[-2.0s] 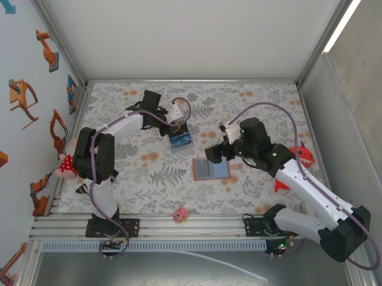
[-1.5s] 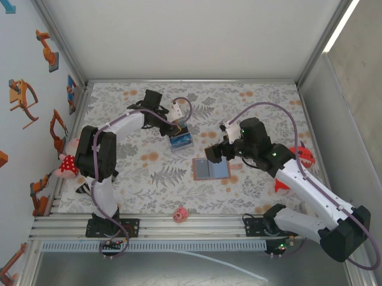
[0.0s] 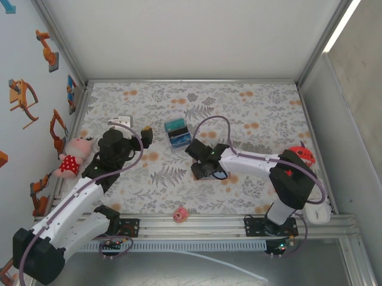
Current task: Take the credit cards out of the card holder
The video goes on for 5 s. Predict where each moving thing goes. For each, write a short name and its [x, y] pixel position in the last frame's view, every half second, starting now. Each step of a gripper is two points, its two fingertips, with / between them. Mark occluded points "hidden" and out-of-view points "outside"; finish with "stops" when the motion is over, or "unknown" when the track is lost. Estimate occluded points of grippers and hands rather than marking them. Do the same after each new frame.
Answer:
black credit card: hidden hidden hidden hidden [201, 170] [200, 171] [205, 170] [206, 170] stops
robot's left gripper: [125, 125]/[147, 128] [121, 129]/[143, 128] [121, 129]/[144, 129] [122, 130]/[144, 130] [124, 130]/[146, 130] [130, 126]/[152, 128] [133, 123]/[155, 126] [134, 122]/[156, 126] [141, 122]/[163, 128] [155, 127]/[176, 138] [172, 138]/[190, 151]
robot's right gripper: [198, 172]/[208, 168] [196, 174]/[206, 169] [196, 175]/[207, 170] [197, 173]/[204, 170] [201, 171]/[204, 170] [200, 172]/[201, 171] [206, 171]/[210, 170] [211, 167]/[217, 166] [224, 169]/[230, 168] [229, 169]/[235, 168] [231, 164]/[235, 164]

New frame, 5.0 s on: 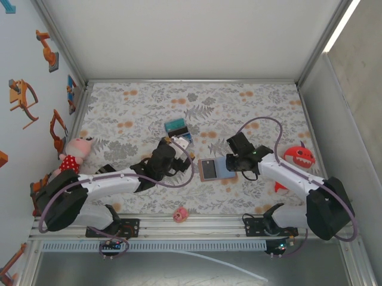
robot's left gripper: [173, 140]/[190, 154] [185, 153]/[199, 167] [192, 151]/[206, 165] [190, 154]/[204, 168] [189, 154]/[203, 168] [188, 152]/[202, 166] [187, 154]/[201, 168] stops
robot's right gripper: [230, 164]/[235, 164] [219, 165]/[225, 166] [219, 165]/[220, 165] [215, 164]/[217, 165] [211, 167]/[213, 167] [211, 169]/[213, 169] [211, 169]/[214, 170] [209, 169]/[212, 170] [209, 168]/[210, 168] [210, 167]/[210, 167] [214, 167]/[214, 167]

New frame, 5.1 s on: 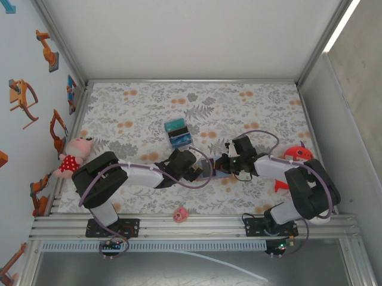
black credit card: [208, 168] [209, 168] [210, 168] [211, 167] [211, 166] [213, 165] [216, 164] [215, 161] [206, 158] [199, 156] [199, 162]
robot's left gripper: [184, 153]/[198, 167] [184, 151]/[198, 166] [191, 146]/[205, 161] [191, 148]/[204, 164] [191, 148]/[204, 164] [191, 149]/[204, 164] [191, 148]/[204, 164] [188, 138]/[203, 154] [171, 128]/[189, 140] [179, 143]/[188, 156] [190, 155]/[191, 159]
robot's right gripper: [214, 167]/[214, 167] [216, 167]/[216, 167] [216, 167]/[216, 167] [217, 166]/[217, 166] [214, 163]/[215, 164] [211, 164]/[212, 164] [216, 163]/[216, 163] [219, 160]/[219, 160] [211, 158]/[211, 158] [200, 154]/[200, 154] [199, 160]/[199, 160]

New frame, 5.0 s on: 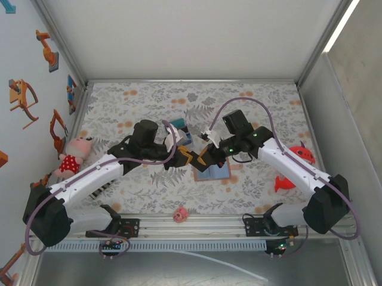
black credit card: [199, 162] [200, 165] [193, 157] [190, 144] [190, 141] [191, 144] [191, 149] [191, 153] [188, 146] [184, 135] [180, 127]
robot's left gripper: [190, 155]/[191, 159] [193, 162]/[193, 163] [186, 158]/[186, 158] [182, 145]/[182, 145] [183, 142]/[183, 143] [178, 134]/[183, 144] [188, 140]/[191, 150] [191, 149]/[192, 154] [187, 146]/[187, 146] [179, 130]/[179, 130] [181, 127]/[181, 127]
robot's right gripper: [199, 160]/[199, 160] [199, 163]/[199, 162] [203, 158]/[208, 151] [194, 147]/[199, 141] [194, 142]/[195, 141] [198, 147]/[198, 147] [195, 152]/[195, 152] [195, 155]/[195, 155] [195, 159]/[201, 148] [200, 156]/[211, 143] [203, 153]/[217, 141]

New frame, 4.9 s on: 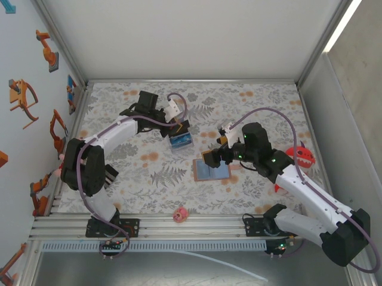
robot's left gripper: [181, 127]/[181, 127] [180, 128]/[180, 128] [180, 127]/[180, 127] [178, 126]/[180, 129] [174, 120]/[179, 132] [160, 118]/[173, 136] [137, 127]/[158, 137] [120, 136]/[142, 137] [121, 138]/[143, 137] stops
robot's right gripper: [202, 154]/[216, 142] [204, 152]/[218, 140] [204, 151]/[219, 140] [204, 151]/[219, 140] [202, 150]/[217, 141] [201, 158]/[216, 152] [201, 167]/[212, 163] [199, 170]/[208, 166] [197, 172]/[205, 168] stops

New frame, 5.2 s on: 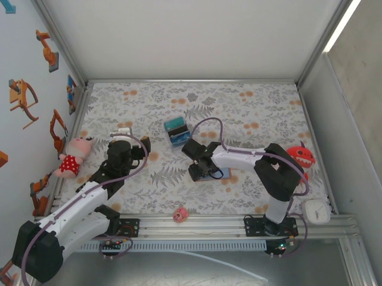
pink card holder with blue sleeves: [213, 169] [213, 169] [210, 170] [207, 171] [204, 172] stops
robot's left gripper: [122, 139]/[144, 138] [122, 139]/[144, 138] [122, 139]/[144, 138] [123, 139]/[144, 138] [125, 137]/[147, 137] [126, 137]/[148, 137] [129, 137]/[150, 138] [140, 137]/[161, 141] [158, 148]/[178, 155] [161, 156]/[180, 163] [167, 158]/[185, 166]
robot's right gripper: [196, 175]/[207, 170] [196, 174]/[205, 170] [197, 173]/[203, 170] [196, 172]/[200, 170] [197, 170]/[202, 169] [204, 168]/[211, 166] [210, 168]/[217, 166] [216, 167]/[220, 166] [215, 165]/[219, 164] [204, 166]/[207, 166] [198, 169]/[201, 170]

